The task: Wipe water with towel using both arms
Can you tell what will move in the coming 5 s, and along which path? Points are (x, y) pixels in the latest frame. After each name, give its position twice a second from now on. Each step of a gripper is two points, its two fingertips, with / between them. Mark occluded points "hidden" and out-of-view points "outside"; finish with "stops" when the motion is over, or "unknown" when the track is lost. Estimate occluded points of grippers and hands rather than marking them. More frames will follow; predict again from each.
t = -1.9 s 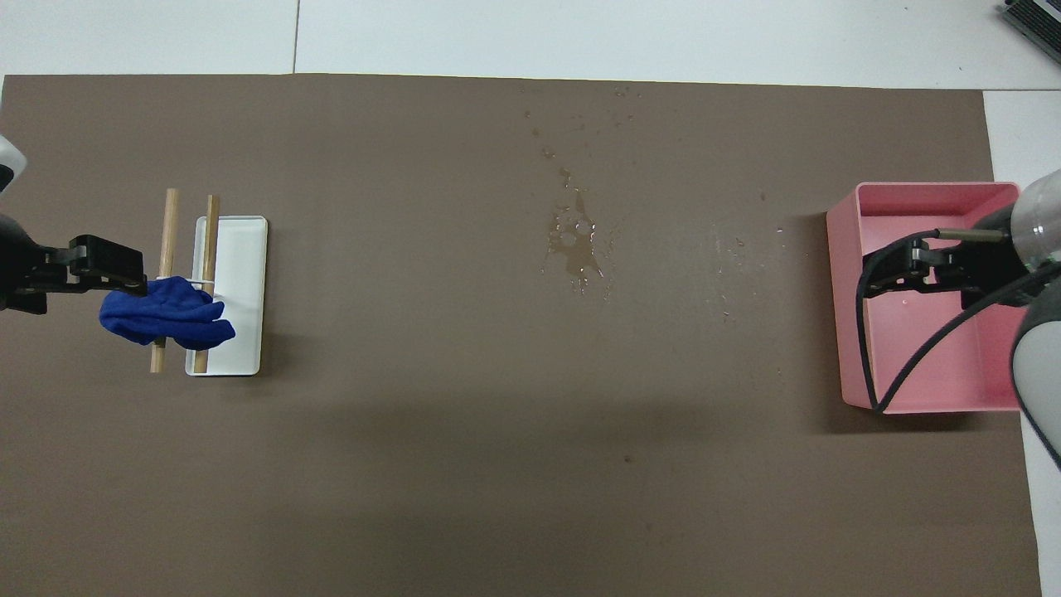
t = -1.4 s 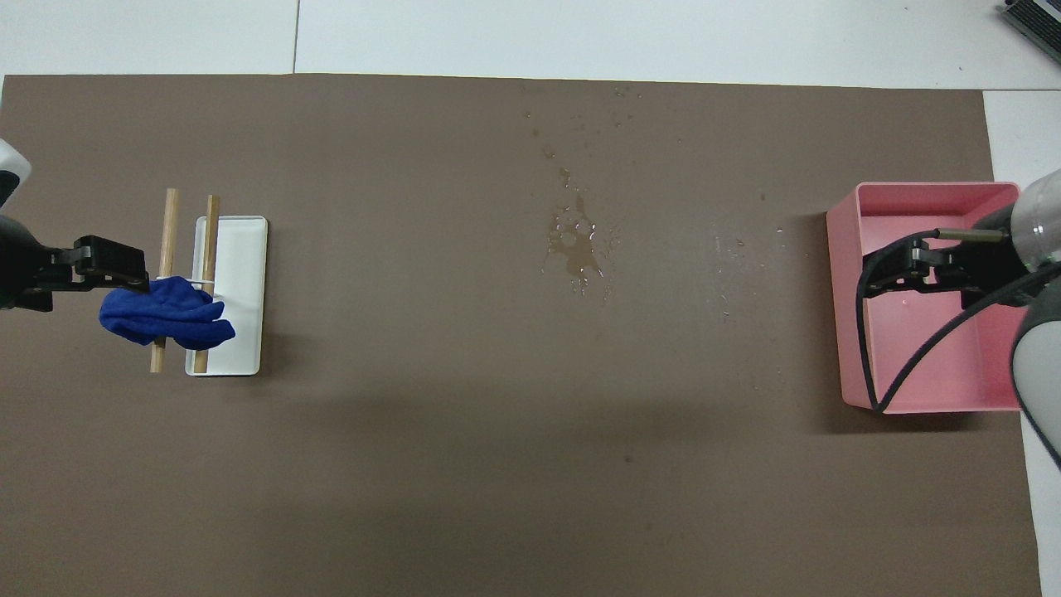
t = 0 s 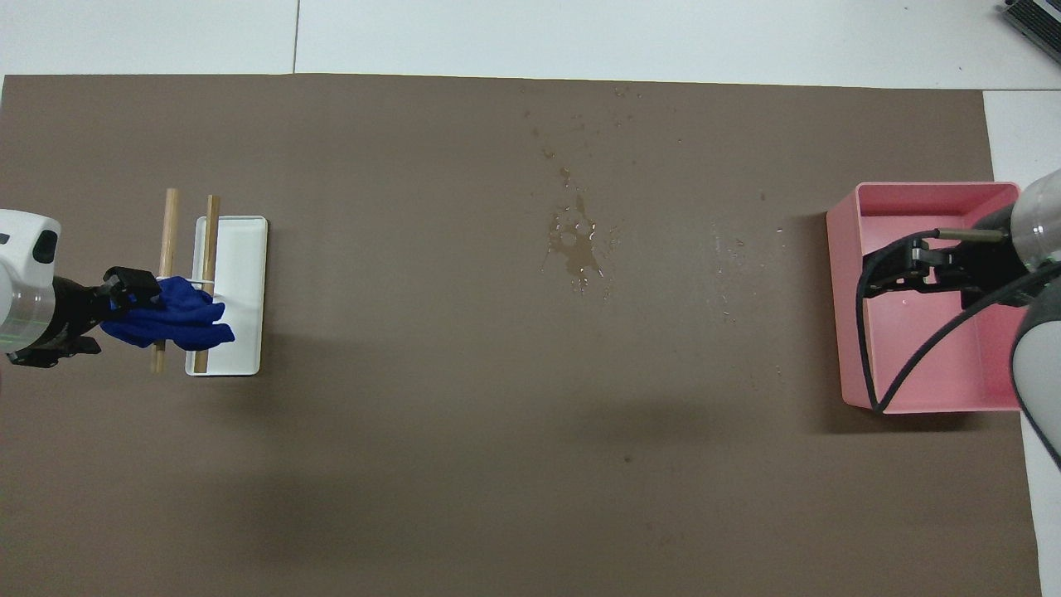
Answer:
blue towel: (167, 313) (178, 300) (234, 276) (400, 260) (531, 260) (529, 259) (555, 258) (588, 257) (623, 266) (619, 262) (607, 227)
robot's left gripper: (150, 293)/(95, 340) (168, 289)/(156, 307) (209, 236)/(202, 257) (408, 241)/(409, 264) (495, 253)/(500, 275) (491, 252)/(496, 274) (495, 252)/(500, 275) (568, 260)/(577, 283) (612, 275)/(622, 298) (606, 265)/(624, 306) (502, 240)/(515, 330)
robot's right gripper: (962, 298)/(869, 287) (962, 298)/(869, 287) (962, 298)/(869, 287) (962, 298)/(869, 287) (923, 299)/(842, 284) (805, 301)/(745, 249) (698, 287)/(660, 216) (627, 281)/(604, 205) (620, 267)/(606, 219) (612, 249)/(608, 233) (614, 195)/(612, 181)

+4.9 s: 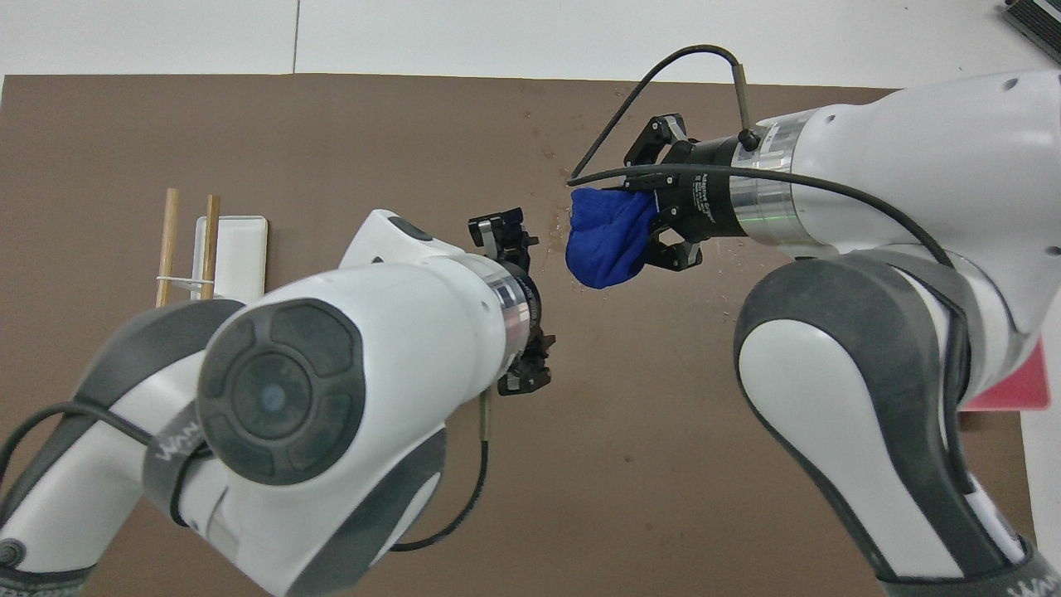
blue towel: (610, 235) (589, 167) (582, 156) (558, 160) (558, 176) (561, 191) (565, 213) (569, 243) (573, 274) (544, 284) (563, 274)
robot's left gripper: (523, 242)/(540, 332) (343, 268)/(311, 353) (174, 272)/(100, 335) (112, 291)/(19, 320) (115, 293)/(21, 317) (122, 292)/(29, 315) (142, 285)/(50, 305) stops
robot's right gripper: (614, 205)/(611, 190) (597, 142)/(596, 130) (575, 122)/(573, 112) (559, 144)/(556, 135) (565, 167)/(562, 159) (570, 184)/(566, 176) (572, 206)/(568, 197) (579, 242)/(575, 233) (577, 274)/(573, 265) (549, 274)/(545, 266) (571, 262)/(565, 255)

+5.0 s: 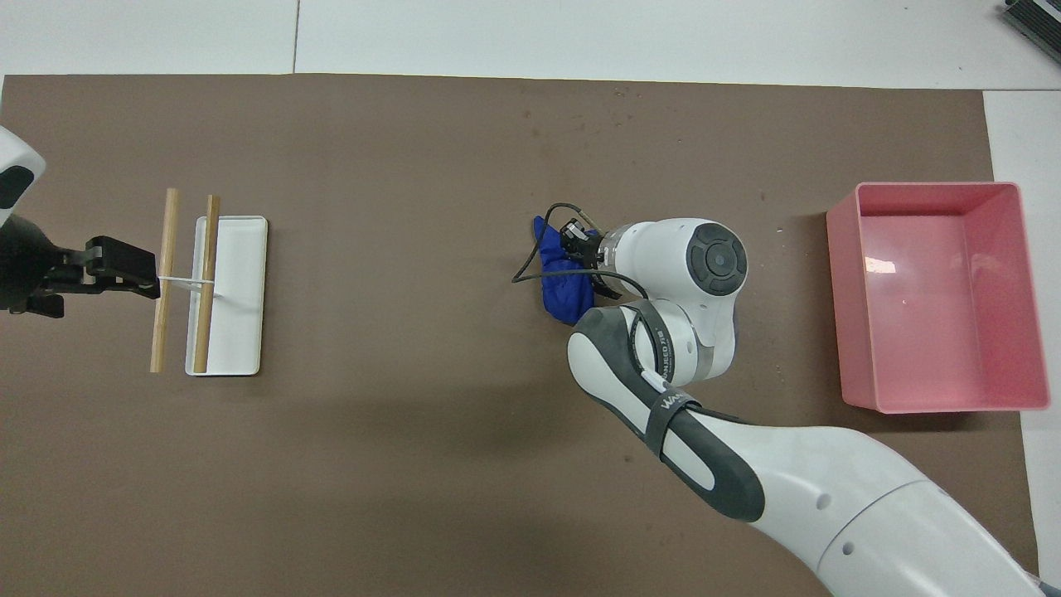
blue towel: (564, 274) (637, 252) (728, 255) (836, 267) (919, 302) (940, 352) (921, 360) stops
robot's right gripper: (572, 262)/(566, 254) (641, 237)/(634, 231) (720, 233)/(713, 225) (857, 247)/(848, 240) (953, 301)/(942, 297) (939, 349)/(928, 347) (985, 353)/(922, 342) (957, 312)/(879, 296) (934, 262)/(847, 247) (984, 261)/(888, 243) (1006, 270)/(909, 250)

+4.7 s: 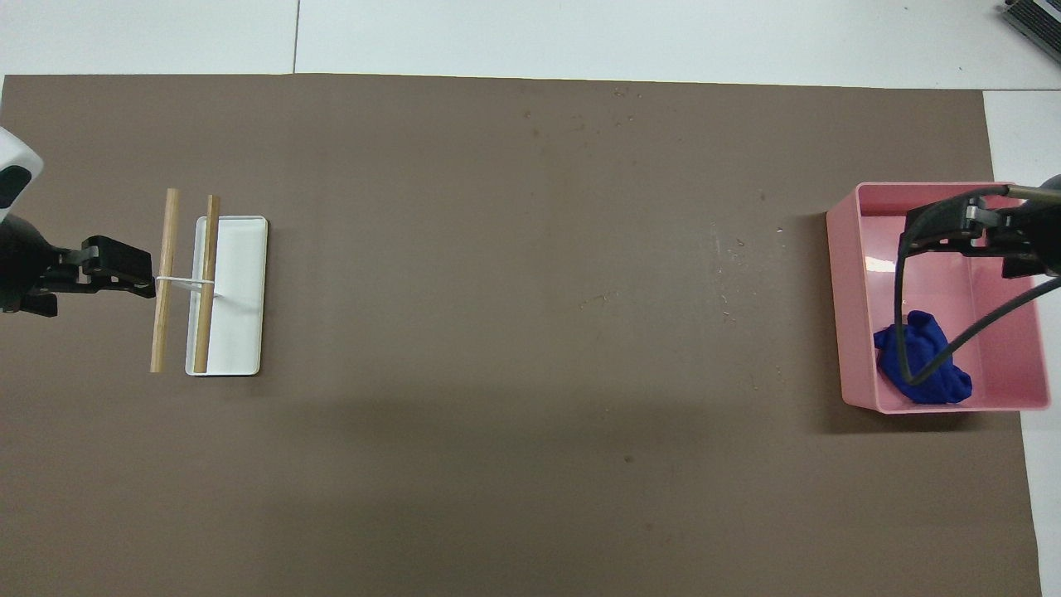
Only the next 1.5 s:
robot's right gripper: (1004, 265)/(906, 246) (1001, 278)/(903, 259) (1003, 286)/(906, 270) (1017, 292)/(921, 276)

